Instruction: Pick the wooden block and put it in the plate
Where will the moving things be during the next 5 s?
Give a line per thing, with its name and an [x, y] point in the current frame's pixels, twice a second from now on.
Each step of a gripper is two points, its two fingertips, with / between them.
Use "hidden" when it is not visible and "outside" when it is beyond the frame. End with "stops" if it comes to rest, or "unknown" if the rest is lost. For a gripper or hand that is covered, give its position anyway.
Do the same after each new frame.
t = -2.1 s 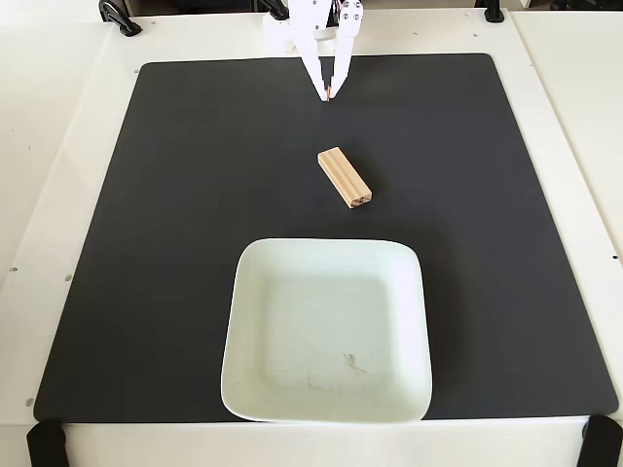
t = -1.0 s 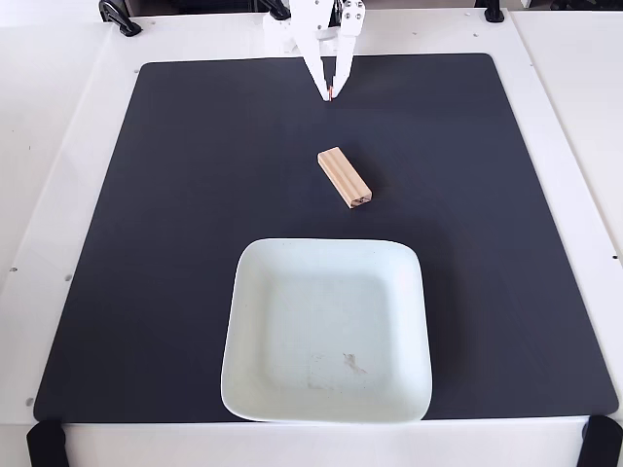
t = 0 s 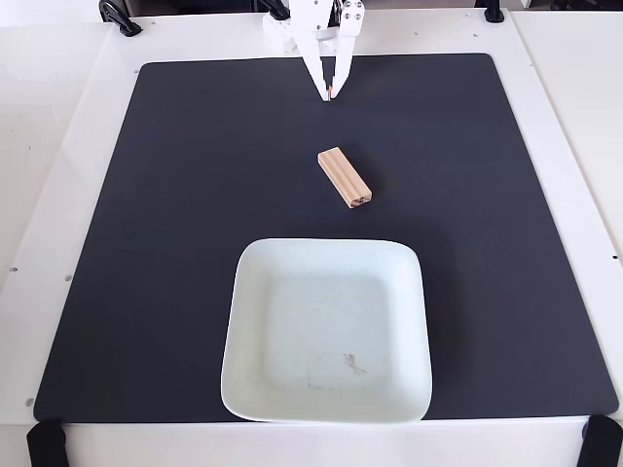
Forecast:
white robot gripper: [326, 100]/[333, 98] [326, 100]/[332, 98] [322, 100]/[329, 98] [328, 93]/[335, 91] [327, 43]/[334, 40] [344, 72]/[351, 68] [332, 128]/[368, 117] [315, 154]/[370, 137] [313, 167]/[366, 150] [311, 181]/[362, 162] [325, 179]/[353, 167]

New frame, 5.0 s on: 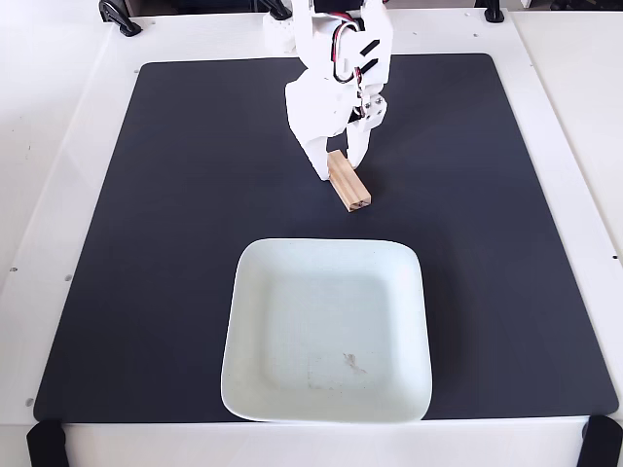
wooden block: [347, 180] [324, 153] [366, 145] [367, 231] [366, 270] [368, 275] [348, 276] [333, 287] [318, 300] [308, 309] [308, 310]
white robot gripper: [325, 179]/[353, 167] [302, 151]/[336, 142] [341, 148]/[384, 140] [344, 234]/[387, 228] [345, 269]/[387, 264] [347, 273]/[388, 269] [330, 273]/[370, 273] [310, 274]/[363, 273] [288, 274]/[359, 273] [279, 253]/[345, 251] [292, 198]/[316, 197]

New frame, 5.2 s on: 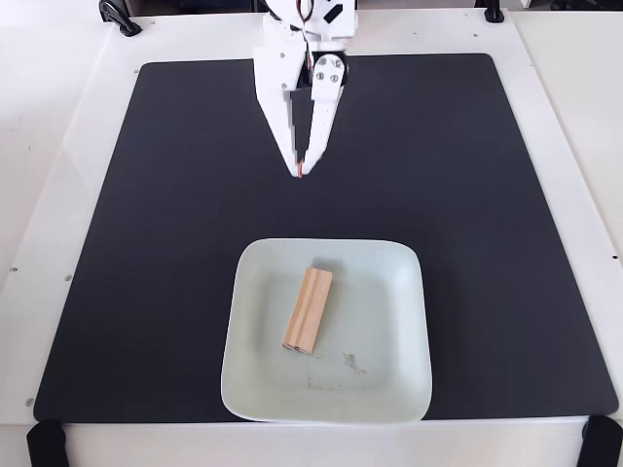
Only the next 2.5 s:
white robot gripper: [297, 176]/[304, 175] [310, 131]/[316, 130] [322, 114]/[329, 112] [320, 100]/[326, 98] stops

